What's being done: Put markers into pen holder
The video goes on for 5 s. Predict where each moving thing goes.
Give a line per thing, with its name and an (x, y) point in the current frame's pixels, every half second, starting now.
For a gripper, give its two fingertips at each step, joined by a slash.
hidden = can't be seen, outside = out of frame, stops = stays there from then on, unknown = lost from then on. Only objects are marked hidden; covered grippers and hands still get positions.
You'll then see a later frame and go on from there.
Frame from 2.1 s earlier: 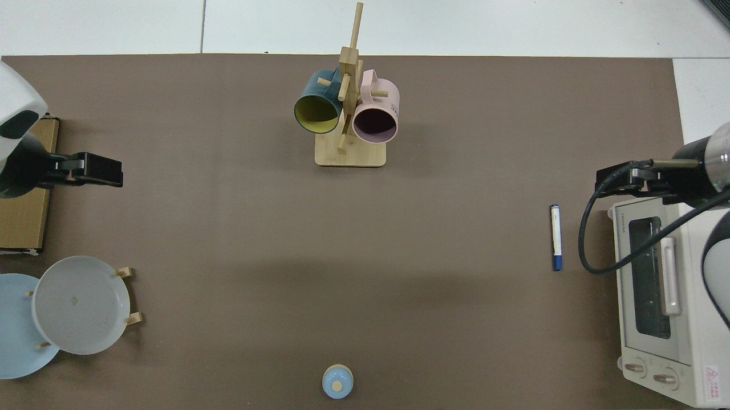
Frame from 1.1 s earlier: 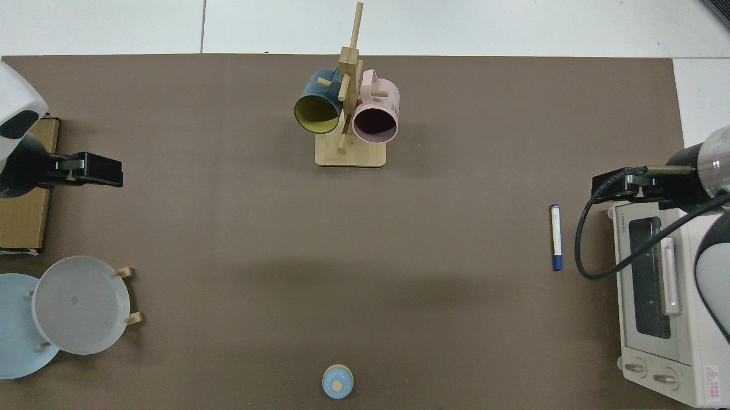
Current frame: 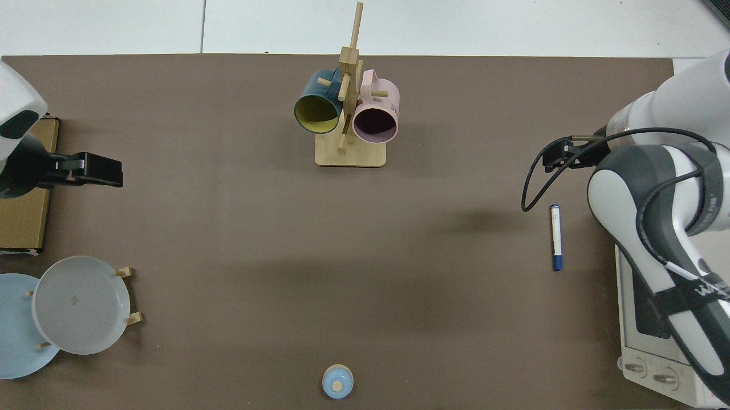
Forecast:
white marker with blue cap: (555, 237) (555, 237) (555, 237) (555, 237) (555, 237) (554, 236) (551, 234) (540, 233) (497, 245) (448, 263) (411, 272)
robot's left gripper: (118, 180)/(53, 183) (118, 180)/(53, 183) (118, 180)/(53, 183) (118, 180)/(53, 183) (118, 180)/(53, 183) (118, 180)/(53, 183) (118, 180)/(53, 183) (118, 180)/(53, 183) (118, 180)/(53, 183) (118, 180)/(53, 183) (155, 185)/(91, 182)
robot's right gripper: (596, 173)/(548, 168) (575, 197)/(531, 193) (564, 210)/(525, 207) (572, 210)/(533, 208) (565, 210)/(536, 209) (551, 209)/(544, 208) (553, 198)/(546, 198) (533, 198)/(524, 199) (499, 206)/(490, 205) (460, 222)/(451, 220) (431, 233)/(422, 229)

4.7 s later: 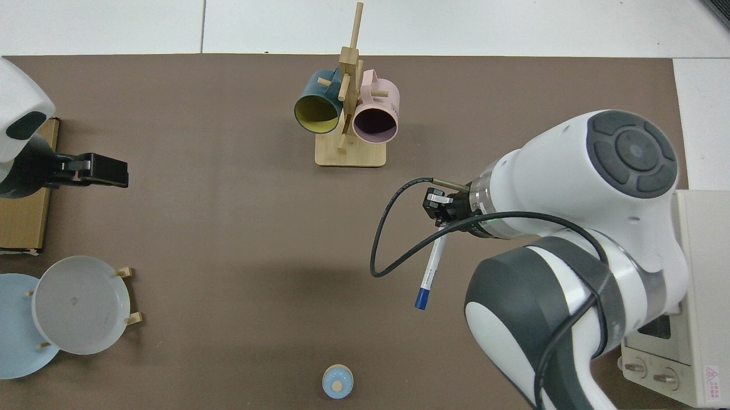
white marker with blue cap: (433, 266) (397, 274) (366, 270) (342, 268) (332, 267) (330, 265) (331, 265) (332, 265) (333, 266) (333, 269) (308, 264)
robot's left gripper: (124, 181)/(59, 182) (184, 194)/(123, 180) (218, 221)/(177, 181) (249, 249)/(222, 198) (302, 294)/(279, 233) (314, 314)/(292, 254) (319, 307)/(302, 263) (318, 304)/(303, 267) (310, 288)/(305, 277) (310, 289)/(305, 278) (290, 282)/(285, 272)
robot's right gripper: (449, 226)/(439, 223) (418, 234)/(409, 229) (393, 244)/(385, 236) (385, 241)/(378, 232) (374, 247)/(369, 238) (372, 249)/(367, 239) (366, 253)/(361, 244) (366, 254)/(362, 244) (367, 257)/(362, 247) (377, 268)/(356, 230) (459, 248)/(410, 215)

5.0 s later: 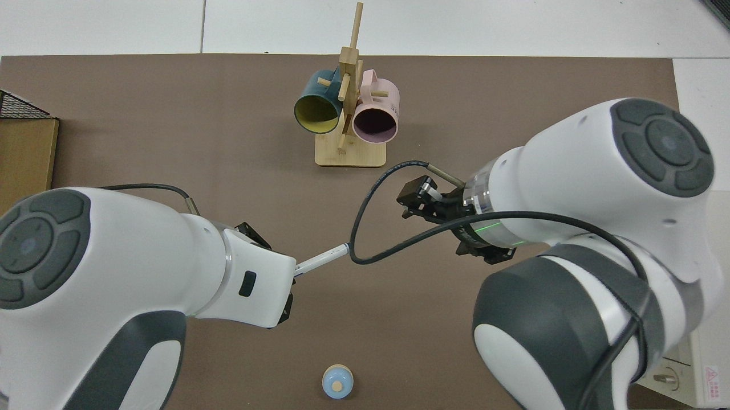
white marker with blue cap: (309, 264) (241, 239) (146, 219) (71, 203) hidden hidden hidden hidden hidden hidden hidden
robot's left gripper: (291, 283)/(286, 272) (221, 259)/(215, 249) (106, 236)/(101, 225) (14, 209)/(12, 197) outside outside outside outside outside outside outside
robot's right gripper: (457, 248)/(408, 215) (583, 207)/(523, 203) (622, 202)/(560, 198) (629, 204)/(567, 199) (633, 207)/(572, 201) (624, 213)/(565, 207) stops

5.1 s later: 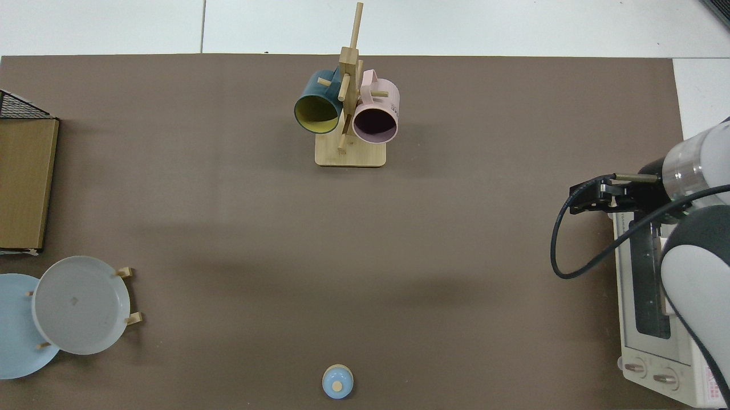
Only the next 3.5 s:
robot's left gripper: outside (112, 188)/(51, 172) (156, 184)/(94, 190) (150, 187)/(87, 197) (149, 186)/(86, 197) (144, 188)/(79, 198) (135, 187)/(70, 199) (135, 187)/(70, 199)

